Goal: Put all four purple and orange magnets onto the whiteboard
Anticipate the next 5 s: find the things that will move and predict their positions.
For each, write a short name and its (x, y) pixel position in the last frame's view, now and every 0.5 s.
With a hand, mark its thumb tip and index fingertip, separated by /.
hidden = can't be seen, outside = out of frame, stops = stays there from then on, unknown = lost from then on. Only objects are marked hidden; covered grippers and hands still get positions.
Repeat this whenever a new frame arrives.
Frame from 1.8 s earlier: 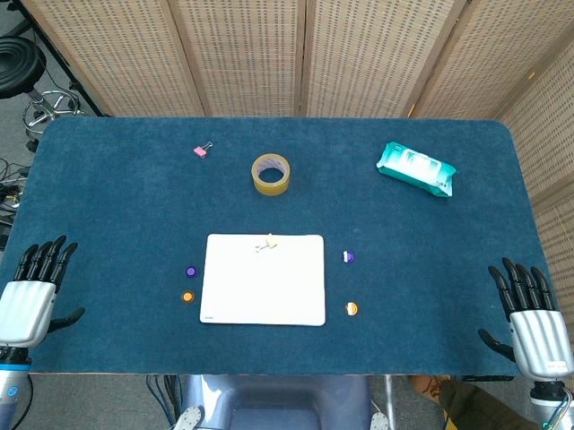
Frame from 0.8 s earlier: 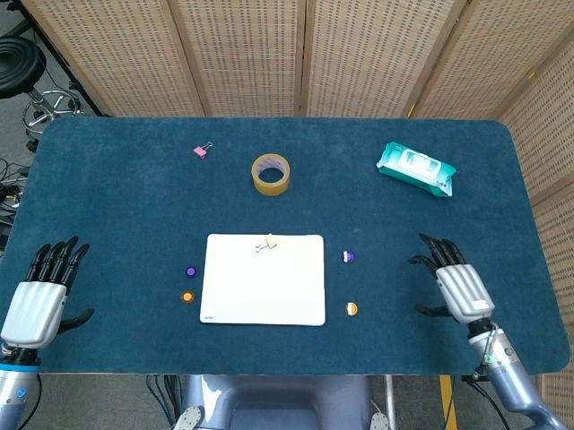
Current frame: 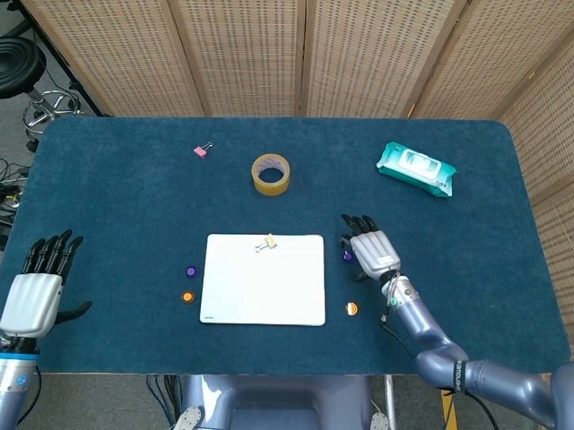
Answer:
purple magnet with white patch: (348, 257) (348, 257) (348, 257) (348, 257) (348, 257) (347, 256) (326, 260) (291, 271) (283, 270) (282, 265) (282, 264)
right robot hand: (354, 279)/(343, 245) (350, 270)/(340, 245) (351, 266)/(343, 245) (351, 264)/(344, 248) (350, 264)/(344, 249) (349, 263)/(344, 248) (329, 267)/(322, 252) (294, 279)/(286, 264) (286, 277)/(278, 262) (286, 273)/(278, 258) (290, 270)/(279, 253)

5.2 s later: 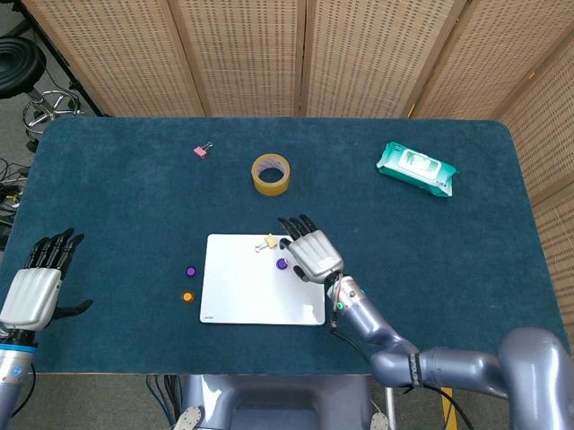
plain purple magnet: (191, 271) (191, 271) (191, 271) (191, 271) (191, 271) (191, 271) (189, 273) (191, 271) (215, 266) (238, 262) (242, 263)
left robot hand: (91, 301)/(82, 236) (136, 286)/(142, 228) (170, 281)/(178, 250) (180, 283)/(186, 257) (187, 283)/(192, 261) (191, 281)/(195, 262) (190, 280)/(193, 265) (192, 279)/(195, 265) (214, 274)/(219, 259) (238, 271)/(243, 256) (240, 272)/(247, 254)
right robot hand: (295, 268)/(282, 246) (404, 288)/(391, 229) (452, 327)/(455, 264) (453, 329)/(458, 266) (455, 329)/(460, 266) (456, 329)/(462, 265) (457, 329)/(463, 264) stops

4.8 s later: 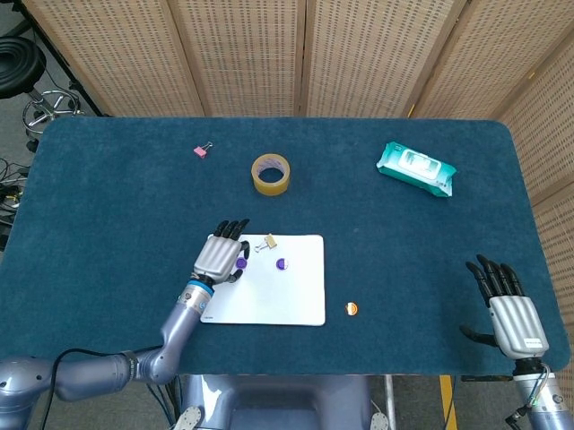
plain orange magnet: hidden hidden (187, 297) (187, 297) (187, 297) (187, 297) (187, 295) (210, 288) (231, 284) (238, 285) (239, 285)
left robot hand: (240, 271)/(246, 257) (240, 273)/(248, 248) (212, 288)/(220, 259) (185, 300)/(193, 275) (184, 304)/(191, 285) (185, 305)/(190, 290) (186, 302)/(190, 287) (208, 295)/(214, 281) (229, 292)/(236, 277) (235, 293)/(242, 277) (226, 288)/(237, 260)

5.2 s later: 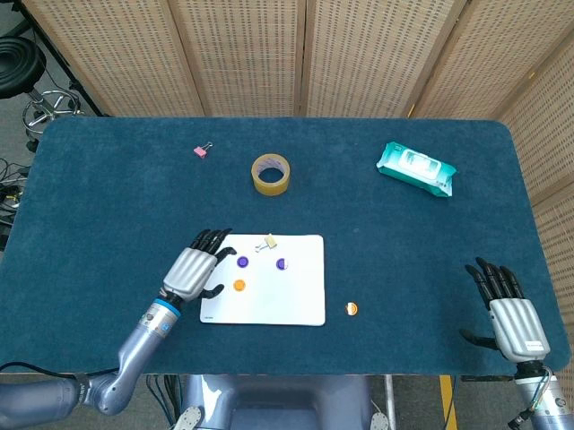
orange magnet with white patch: (352, 309) (352, 309) (352, 309) (352, 309) (352, 309) (352, 310) (352, 312) (349, 310) (337, 304) (309, 295) (295, 289)
left robot hand: (222, 287)/(235, 253) (148, 288)/(152, 227) (114, 293)/(106, 228) (116, 294)/(110, 228) (118, 296)/(112, 229) (119, 296)/(114, 229) (120, 296)/(115, 230) (120, 296)/(115, 231) (120, 296)/(115, 231) (117, 295)/(111, 231) (115, 294)/(108, 229)
right robot hand: (460, 331)/(466, 267) (405, 343)/(389, 288) (354, 331)/(337, 297) (352, 318)/(339, 292) (357, 316)/(347, 297) (357, 316)/(348, 299) (356, 318)/(348, 304) (353, 317)/(346, 302) (342, 311)/(334, 296) (313, 302)/(306, 287) (298, 296)/(291, 281)

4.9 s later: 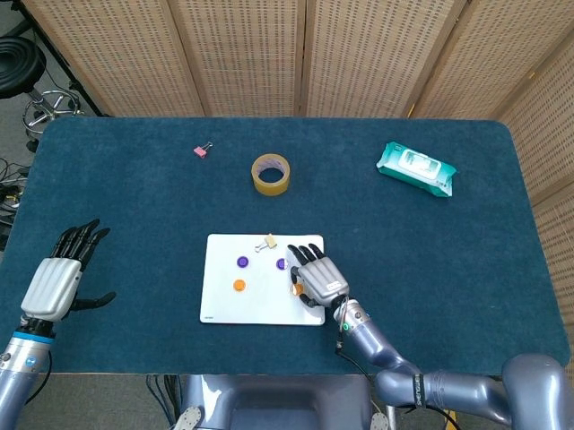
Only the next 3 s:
orange magnet with white patch: (298, 289) (285, 288) stops
left robot hand: (115, 294)/(109, 229) (115, 294)/(108, 229) (114, 295)/(108, 229) (114, 294)/(108, 229) (114, 295)/(107, 229) (107, 297)/(97, 231) (100, 298)/(87, 234)
right robot hand: (301, 297)/(294, 281) (289, 295)/(282, 281) (290, 295)/(282, 281) (289, 292)/(279, 275) (302, 285)/(285, 256) (383, 299)/(378, 251) (460, 314)/(468, 251)

